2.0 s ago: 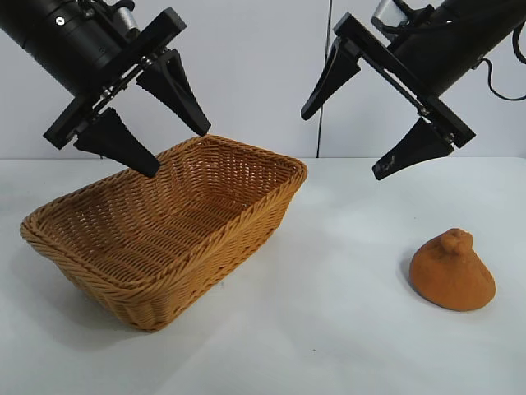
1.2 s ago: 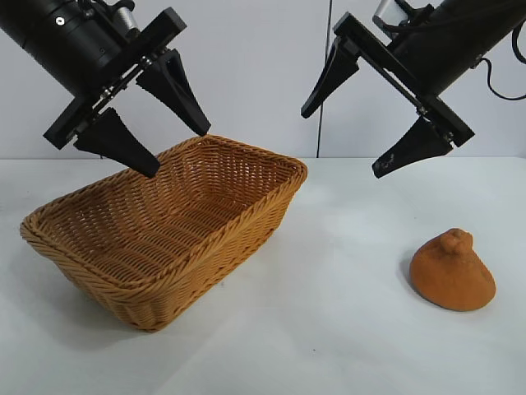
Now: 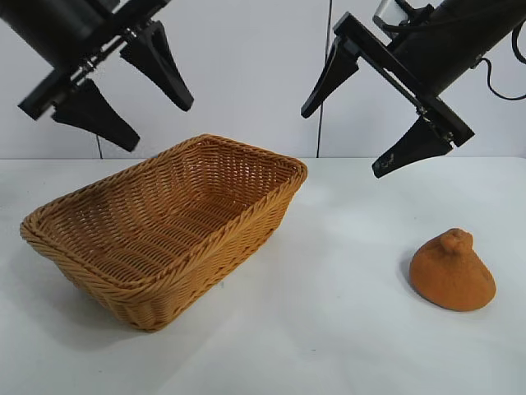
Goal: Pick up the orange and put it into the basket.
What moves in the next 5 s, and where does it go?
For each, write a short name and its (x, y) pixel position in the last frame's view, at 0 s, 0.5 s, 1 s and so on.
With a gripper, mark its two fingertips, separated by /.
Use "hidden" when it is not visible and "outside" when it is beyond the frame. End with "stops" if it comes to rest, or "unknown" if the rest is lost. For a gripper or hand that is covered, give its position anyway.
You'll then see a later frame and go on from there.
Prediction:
brown wicker basket: (164, 230) (164, 230) (164, 230) (164, 230) (164, 230) (164, 230) (182, 218) (180, 188) (194, 196) (218, 220) (218, 244)
robot's left gripper: (151, 152)/(186, 128) (36, 135)/(103, 108) (32, 222)/(95, 183) (31, 248)/(88, 205) (54, 285)/(105, 245) (66, 310)/(102, 281) (84, 282)/(92, 276) (67, 220)/(74, 216) (82, 203)/(90, 201) (115, 227)/(123, 225) (119, 247)/(130, 245)

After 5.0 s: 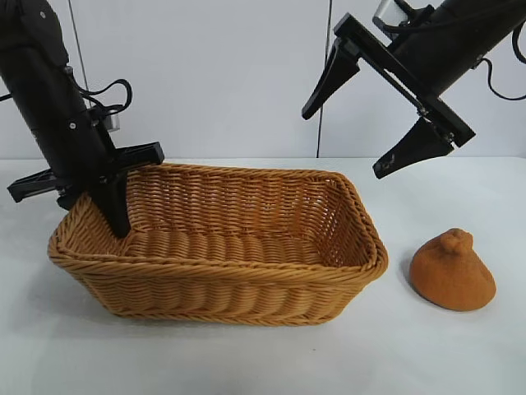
robot's left gripper: (120, 247)/(128, 245) (103, 244)/(150, 233) (91, 166)/(136, 162) (8, 153)/(56, 150) outside outside outside stops
robot's right gripper: (316, 140)/(361, 175) (316, 140)/(361, 175) (316, 142)/(362, 178) (318, 144)/(364, 179) (318, 144)/(364, 179) (318, 144)/(364, 179) (318, 144)/(364, 179) (326, 154)/(373, 186) (393, 193)/(450, 207) (444, 205)/(505, 206) (447, 252)/(505, 255)

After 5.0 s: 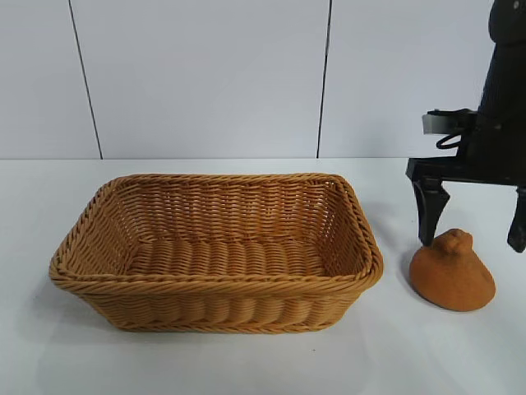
soft orange with knobbed top: (452, 272) (453, 271) (439, 225) (400, 158) (289, 147) (234, 227) (219, 251) stops
robot's right gripper: (444, 255)/(502, 259) (429, 286)/(469, 291) (449, 235)/(455, 236) (408, 165)/(414, 167) (256, 142)/(262, 144) (219, 249)/(225, 250) (199, 235)/(247, 246) (228, 164)/(283, 166) (312, 102)/(362, 104) (451, 94)/(503, 99) (499, 145)/outside

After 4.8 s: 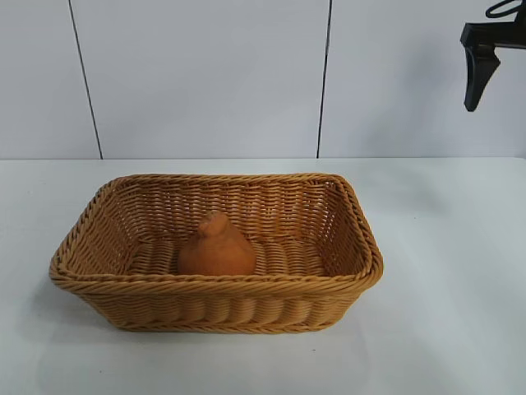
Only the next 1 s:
robot's right gripper: (485, 117)/outside outside outside

